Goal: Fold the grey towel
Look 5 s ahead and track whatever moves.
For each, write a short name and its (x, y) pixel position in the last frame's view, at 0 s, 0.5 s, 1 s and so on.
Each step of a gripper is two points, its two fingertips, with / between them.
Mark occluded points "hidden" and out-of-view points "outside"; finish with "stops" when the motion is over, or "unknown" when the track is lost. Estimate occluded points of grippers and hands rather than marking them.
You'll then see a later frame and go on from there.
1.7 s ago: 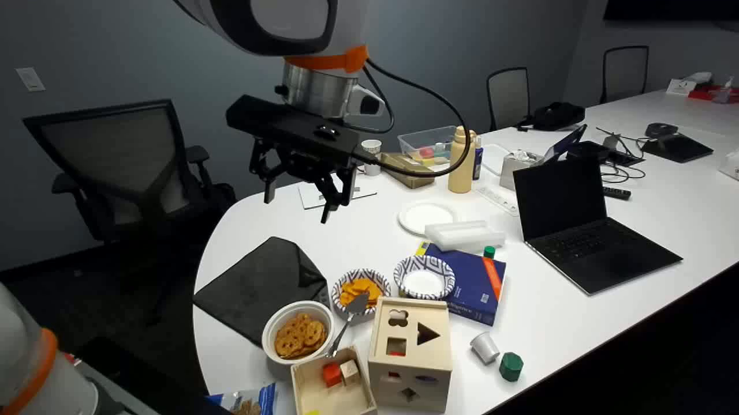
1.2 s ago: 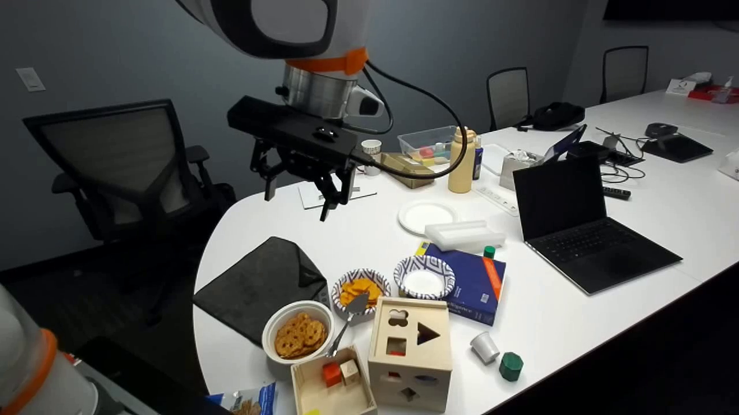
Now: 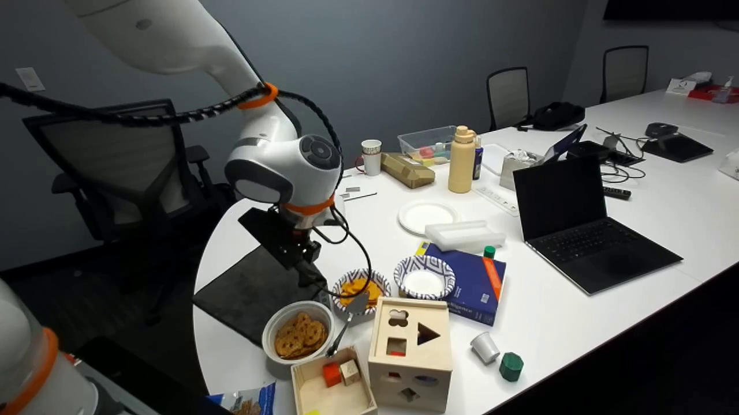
gripper: (299, 261)/(275, 237) (303, 274)/(284, 249) (306, 276)/(287, 250) (304, 283)/(288, 257) (301, 284)/(287, 258) (307, 286)/(294, 260) (307, 286)/(296, 262) (306, 281)/(302, 271) (305, 279)/(304, 277) (306, 275)/(306, 274) (315, 252)/(314, 252)

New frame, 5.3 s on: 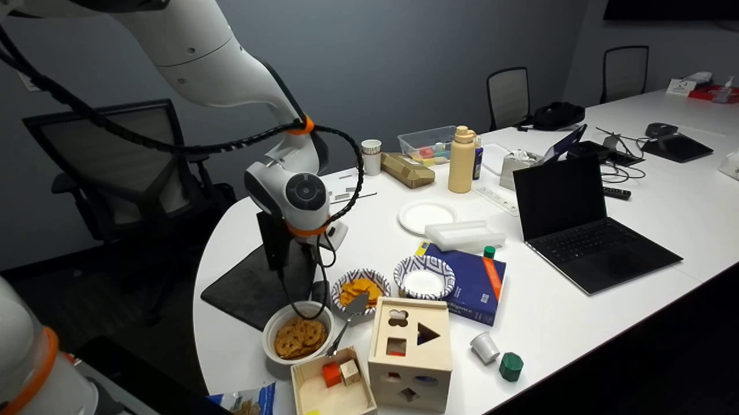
dark grey towel: (263, 284) (256, 288) (246, 287) (244, 287) (240, 289) (235, 292) stops
gripper: (308, 247)/(307, 246) (261, 255)/(261, 255) (219, 266)/(219, 265) (216, 272)/(216, 271) (211, 286)/(211, 285) (195, 291)/(195, 291) (191, 308)/(187, 293) (195, 315)/(189, 286) (215, 291)/(205, 270) (250, 258)/(235, 244) (261, 251)/(245, 239)

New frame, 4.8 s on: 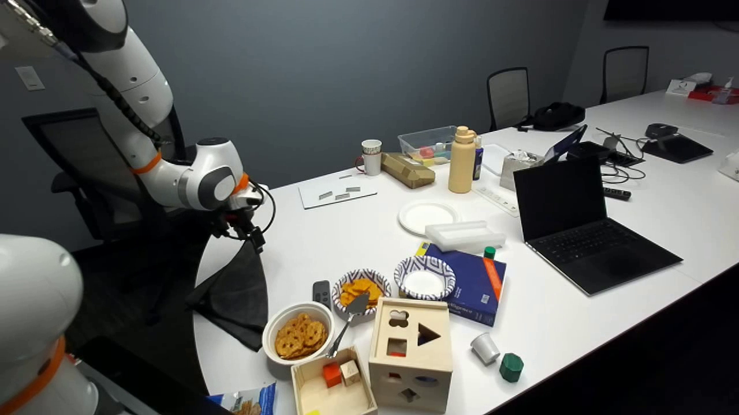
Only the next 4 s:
dark grey towel: (234, 297) (234, 297) (234, 297) (237, 289) (240, 281) (238, 285) (236, 289) (235, 295) (235, 305)
gripper: (259, 251)/(243, 239) (263, 250)/(246, 239) (260, 252)/(243, 242) (256, 249)/(247, 243) (252, 244)/(251, 243) (251, 246)/(250, 245) (251, 248)/(250, 247) (255, 259)/(255, 258) (264, 267)/(263, 266)

